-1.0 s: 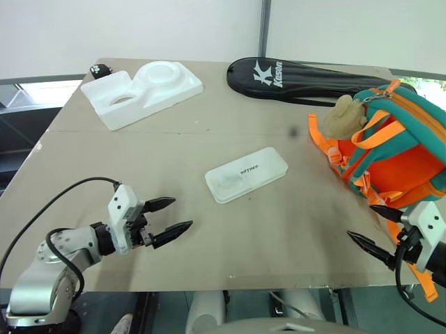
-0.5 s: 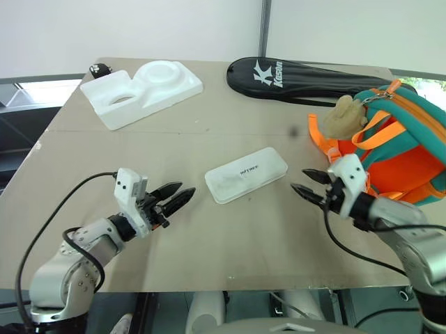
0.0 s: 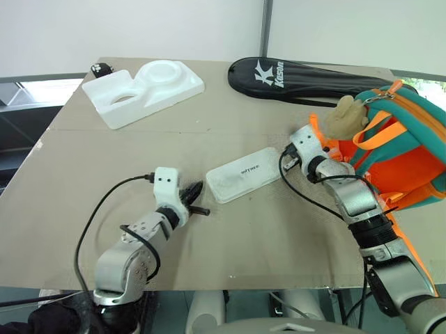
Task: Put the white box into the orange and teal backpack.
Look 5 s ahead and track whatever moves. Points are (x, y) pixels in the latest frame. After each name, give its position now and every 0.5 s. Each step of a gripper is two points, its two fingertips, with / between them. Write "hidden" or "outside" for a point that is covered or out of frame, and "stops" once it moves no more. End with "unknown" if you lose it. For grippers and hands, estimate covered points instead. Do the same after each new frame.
white plastic box: (246, 175) (241, 193) (237, 193) (234, 194) (232, 191) (237, 177) (241, 152) (200, 120) (139, 90) (168, 102) (192, 109)
orange and teal backpack: (397, 147) (397, 147) (397, 147) (397, 147) (397, 147) (397, 147) (397, 140) (349, 132) (274, 129) (279, 129) (286, 129)
beige plush keychain: (344, 118) (344, 118) (344, 118) (344, 118) (344, 118) (344, 118) (349, 103) (311, 112) (256, 150) (247, 150) (249, 151)
left gripper: (201, 182)/(203, 183) (197, 185)/(199, 187) (207, 189)/(206, 191) (216, 192)/(213, 196) (223, 191)/(218, 196) (228, 178)/(224, 182) (233, 154)/(228, 158) (195, 123)/(191, 129) (137, 97)/(134, 104) (161, 113)/(157, 117) (183, 122)/(178, 123)
right gripper: (285, 156)/(284, 161) (282, 182)/(282, 185) (281, 187)/(280, 190) (279, 191)/(278, 194) (295, 182)/(292, 186) (342, 157)/(340, 163) (357, 131)/(355, 137) (324, 125)/(324, 130) (277, 142)/(277, 145) (276, 146)/(276, 149) (281, 150)/(281, 153)

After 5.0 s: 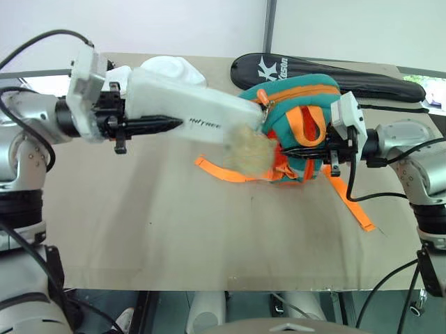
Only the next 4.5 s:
orange and teal backpack: (286, 129) (297, 134) (298, 139) (298, 143) (296, 145) (295, 143) (282, 131) (289, 120) (292, 123) (292, 129)
beige plush keychain: (249, 151) (239, 141) (245, 147) (251, 153) (257, 160) (263, 154) (215, 102) (199, 164) (212, 162) (221, 167)
left gripper: (183, 122)/(178, 123) (205, 118)/(202, 122) (233, 126)/(233, 132) (261, 134)/(263, 142) (264, 145)/(261, 153) (277, 154)/(270, 159) (225, 102)/(221, 107) (208, 163)/(205, 167) (201, 162)/(206, 171) (185, 168)/(200, 185)
right gripper: (281, 150)/(281, 153) (279, 158)/(279, 162) (277, 161)/(277, 164) (275, 163)/(275, 167) (278, 163)/(278, 167) (282, 159)/(282, 164) (303, 116)/(302, 120) (328, 106)/(326, 110) (347, 126)/(337, 139) (368, 153)/(345, 177)

